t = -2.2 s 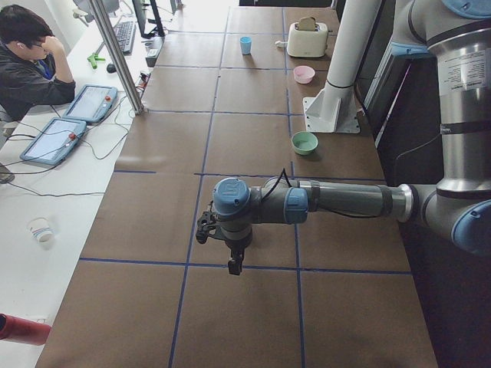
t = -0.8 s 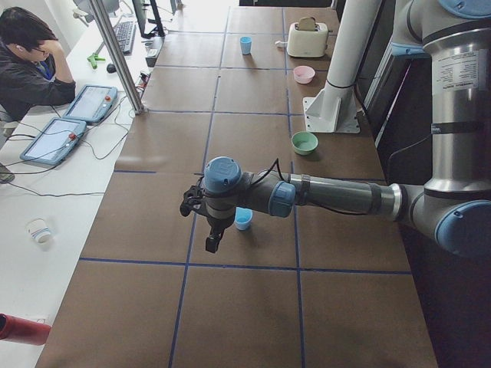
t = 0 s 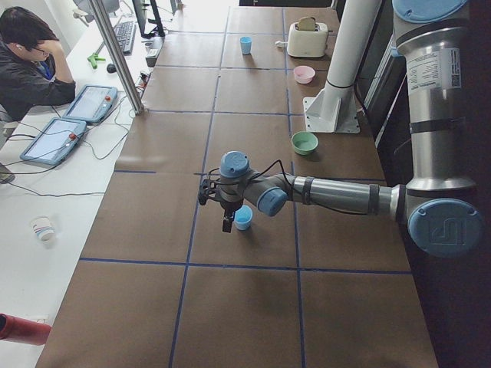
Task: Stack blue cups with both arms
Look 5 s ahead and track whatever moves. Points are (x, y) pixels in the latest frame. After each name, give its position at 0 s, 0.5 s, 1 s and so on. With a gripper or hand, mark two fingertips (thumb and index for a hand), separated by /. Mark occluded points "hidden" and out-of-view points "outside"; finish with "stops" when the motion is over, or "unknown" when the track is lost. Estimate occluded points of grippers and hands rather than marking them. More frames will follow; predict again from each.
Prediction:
light blue cup: (243, 219) (243, 219) (243, 219) hidden hidden hidden hidden (245, 103) (246, 106) stops
person's hand: (41, 49)/(38, 44) (41, 49)/(37, 44) (41, 49)/(36, 44) (41, 49)/(36, 44) (41, 49)/(37, 44) (40, 47)/(38, 42) (37, 40)/(40, 36) (34, 33)/(42, 29) stops
robot's left gripper: (228, 230)/(233, 208) (235, 239)/(239, 218) (239, 237)/(242, 220) (244, 225)/(245, 223) (243, 203)/(243, 202) (228, 165)/(228, 165) (237, 123)/(237, 123) (247, 106)/(247, 105) (248, 108)/(248, 107) (249, 111)/(248, 104) (244, 113)/(244, 99)

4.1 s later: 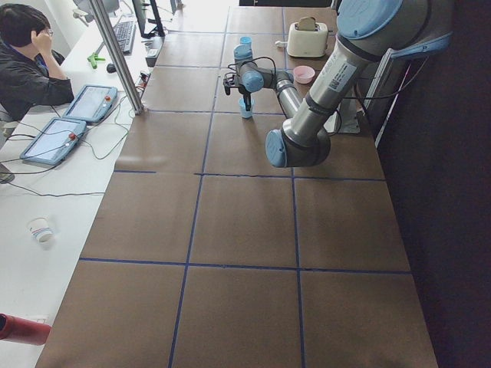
robot's left gripper: (249, 109)/(248, 108) (248, 110)/(247, 99) (241, 120)/(242, 106) (221, 170)/(230, 153) (222, 244)/(231, 219) (250, 272)/(255, 244) stops
robot's right gripper: (257, 10)/(255, 4) (257, 10)/(255, 4) (257, 10)/(255, 4) (255, 10)/(253, 4) (252, 9)/(250, 4) (249, 11)/(248, 6) (247, 25)/(247, 20) (245, 36)/(246, 31) (247, 42)/(247, 37) (246, 46)/(246, 43) (244, 45)/(244, 45)

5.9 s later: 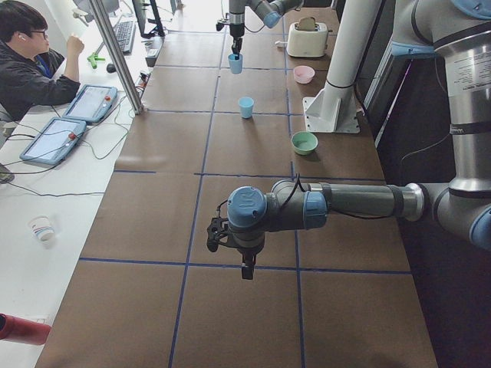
light blue cup: (236, 64) (243, 83) (245, 92) (246, 100) (246, 104) stops
robot's right gripper: (237, 61)/(237, 61) (244, 78)/(244, 78) (247, 89)/(247, 89) (248, 92)/(250, 90) (241, 87)/(246, 80) (225, 61)/(228, 53) (228, 29)/(227, 23) (245, 13)/(243, 7) (257, 8)/(256, 3) stops

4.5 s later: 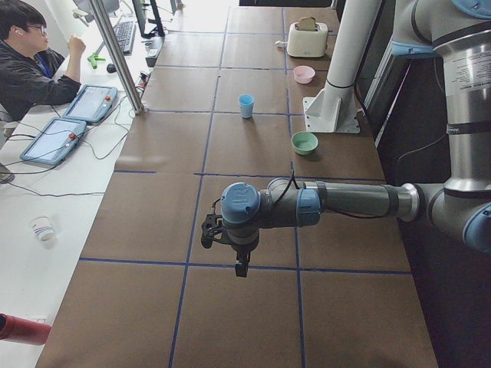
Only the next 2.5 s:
person's hand: (70, 40)/(74, 38) (70, 40)/(74, 38) (70, 40)/(74, 38) (69, 40)/(72, 38) (63, 39)/(67, 36) (58, 38)/(61, 33)

